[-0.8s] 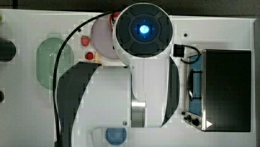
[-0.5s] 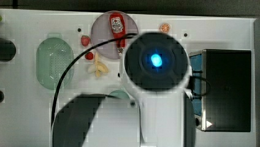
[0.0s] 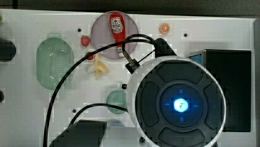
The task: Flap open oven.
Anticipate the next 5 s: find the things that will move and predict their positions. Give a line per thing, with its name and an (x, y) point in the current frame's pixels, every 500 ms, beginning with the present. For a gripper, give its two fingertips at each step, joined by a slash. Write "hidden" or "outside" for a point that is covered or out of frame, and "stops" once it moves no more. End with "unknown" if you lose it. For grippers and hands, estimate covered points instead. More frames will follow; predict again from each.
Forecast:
blue oven door with black handle: (195, 84) hidden hidden (195, 84) (195, 84) (195, 84) (195, 84) (195, 84) (194, 84) (186, 84) (174, 84)
gripper: (153, 95)/(139, 76) (151, 91)/(145, 84) (165, 95)/(158, 88) (195, 97)/(187, 93) (216, 92)/(209, 90) (206, 90)/(199, 89) (202, 90)/(195, 89) (203, 89)/(196, 89) (199, 87)/(192, 87) (183, 84)/(177, 84) (162, 84)/(157, 84)

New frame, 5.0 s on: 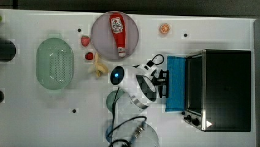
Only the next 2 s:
gripper: (163, 83)/(158, 84) (157, 89)/(153, 89) (155, 86)/(151, 85) (144, 77)/(140, 74) (142, 79)/(137, 73)

